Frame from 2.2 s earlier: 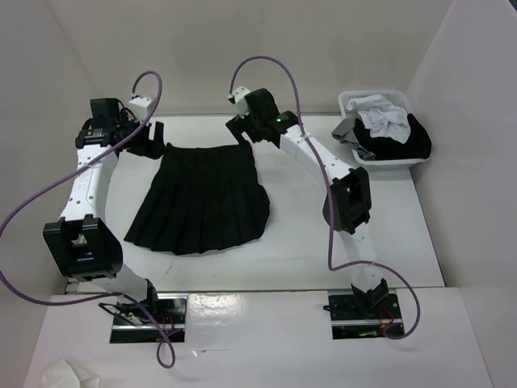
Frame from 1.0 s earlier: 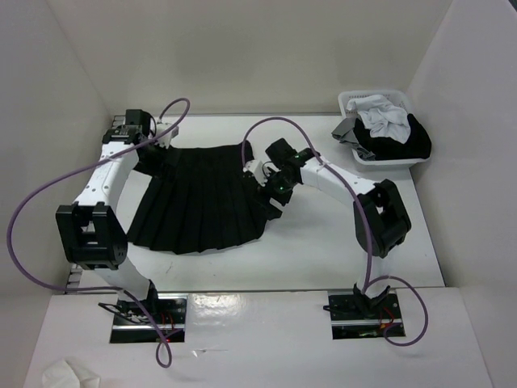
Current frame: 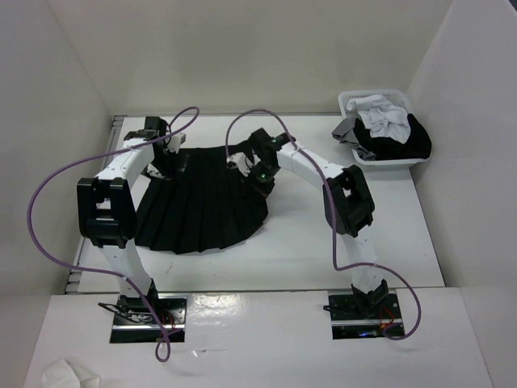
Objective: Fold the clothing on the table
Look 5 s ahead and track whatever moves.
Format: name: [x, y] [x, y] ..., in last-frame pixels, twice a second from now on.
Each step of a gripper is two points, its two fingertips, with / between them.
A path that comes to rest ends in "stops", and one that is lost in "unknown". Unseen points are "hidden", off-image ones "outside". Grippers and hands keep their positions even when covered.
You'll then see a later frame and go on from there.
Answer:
robot's left gripper: [156, 180]/[180, 186] [156, 180]/[180, 186] [153, 178]/[177, 185] [124, 161]/[153, 166] [135, 174]/[161, 178] [144, 148]/[167, 150] [152, 159]/[173, 159] [152, 152]/[172, 153] [158, 158]/[177, 158] stops
robot's right gripper: [256, 204]/[256, 204] [248, 233]/[248, 208] [263, 222]/[271, 200] [233, 196]/[244, 176] [239, 173]/[253, 156] [250, 161]/[264, 148] [252, 167]/[264, 158] [247, 169]/[258, 161] [243, 162]/[257, 155] [238, 153]/[252, 146] [246, 150]/[254, 147]

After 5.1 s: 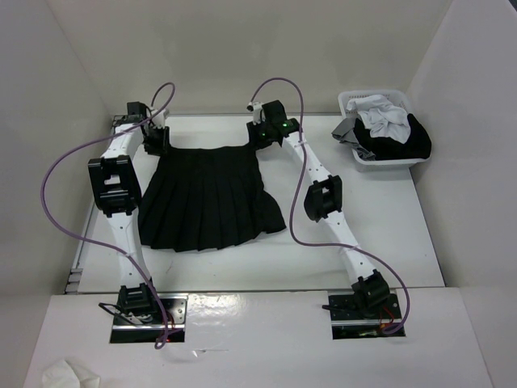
black pleated skirt: [205, 200] [206, 197] [215, 188] [226, 177] [227, 178] [226, 184] [225, 192] [225, 200] stops
robot's left gripper: [165, 156]/[171, 156] [170, 156]/[170, 156] [171, 136]/[172, 136] [172, 146]/[174, 147] [178, 153]/[192, 156] [204, 164]/[219, 171] [189, 178]/[205, 184] [189, 176]/[206, 183] [180, 148]/[195, 153] [178, 160]/[190, 164] [176, 147]/[188, 151]
robot's right gripper: [248, 149]/[253, 147] [249, 148]/[249, 148] [260, 139]/[260, 139] [269, 119]/[269, 119] [257, 137]/[257, 137] [255, 143]/[255, 143] stops

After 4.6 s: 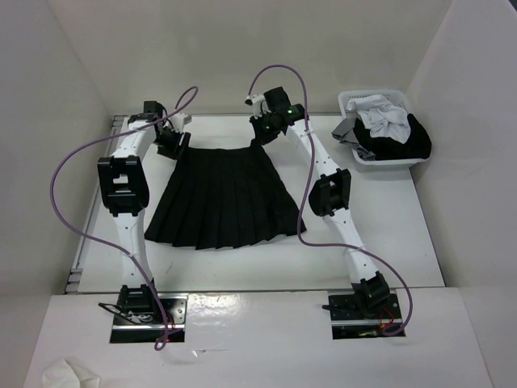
black pleated skirt: [225, 200] [225, 200] [225, 200] [224, 198] [222, 190] [223, 186] [219, 224] [220, 243] [221, 247] [221, 247] [218, 235]
robot's left gripper: [176, 159]/[189, 163] [177, 147]/[189, 151] [181, 158]/[191, 161] [190, 153]/[190, 153] [176, 147]/[176, 147] [172, 160]/[172, 160] [169, 191]/[169, 191] [157, 198]/[167, 209] [135, 195]/[148, 206] [114, 187]/[134, 195] [107, 189]/[133, 197]
robot's right gripper: [256, 144]/[256, 144] [256, 144]/[256, 144] [256, 144]/[256, 144] [256, 145]/[256, 145] [268, 138]/[268, 138] [272, 125]/[272, 125] [268, 184]/[268, 184] [265, 237]/[265, 234] [258, 281]/[255, 260] [235, 260]/[238, 239] [226, 265]/[230, 242]

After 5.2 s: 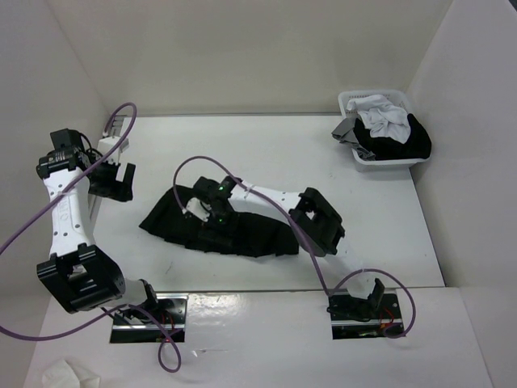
black pleated skirt: [217, 226] [221, 189] [221, 183] stops
robot's left gripper: [105, 190]/[132, 197] [104, 188]/[131, 195] [124, 185]/[148, 190] [160, 174]/[182, 180] [154, 171]/[178, 175] [156, 181]/[179, 183] [151, 183]/[173, 184] [151, 183]/[173, 184] [151, 183]/[173, 184] [151, 183]/[172, 184] [150, 187]/[172, 188]
robot's right gripper: [228, 246]/[235, 223] [228, 204]/[238, 182] [229, 173]/[243, 154] [278, 178]/[295, 167] [277, 183]/[295, 172] [277, 183]/[295, 172] [277, 182]/[295, 171] [282, 178]/[299, 175] [287, 179]/[301, 179] [277, 184]/[290, 184] [263, 185]/[274, 184]

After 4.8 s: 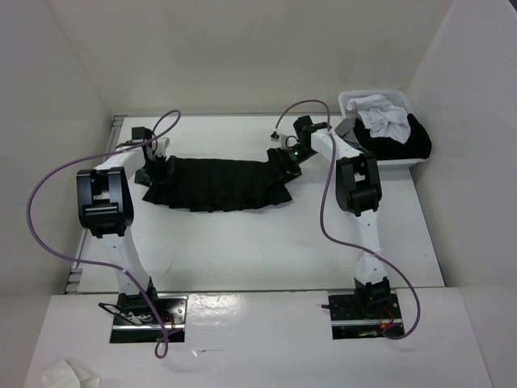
black pleated skirt: [220, 184] [217, 185] [220, 180] [221, 175] [213, 178] [211, 180] [207, 185] [201, 186] [196, 187] stops
robot's left gripper: [151, 186]/[172, 187] [150, 187]/[171, 188] [152, 191]/[174, 192] [158, 191]/[179, 192] [163, 191]/[183, 193] [167, 192]/[187, 195] [173, 194]/[193, 198] [139, 172]/[164, 174] [112, 186]/[139, 186] stops
robot's right gripper: [267, 186]/[280, 185] [270, 188]/[270, 188] [275, 182]/[275, 182] [264, 149]/[264, 149] [246, 165]/[246, 165] [232, 167]/[232, 167] [213, 174]/[213, 174] [204, 181]/[204, 181] [181, 178]/[185, 171] [197, 170]/[209, 160] [241, 155]/[264, 139]

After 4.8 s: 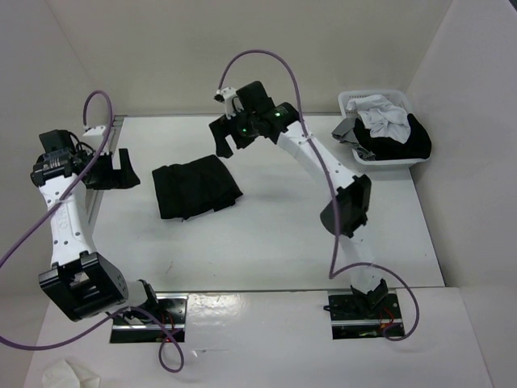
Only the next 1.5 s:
robot's left gripper: [113, 181]/[139, 181] [104, 190]/[135, 189] [104, 199]/[134, 195] [105, 197]/[137, 195]
robot's right gripper: [217, 155]/[237, 141] [324, 149]/[352, 147] [379, 173]/[412, 178] [380, 180]/[413, 184]

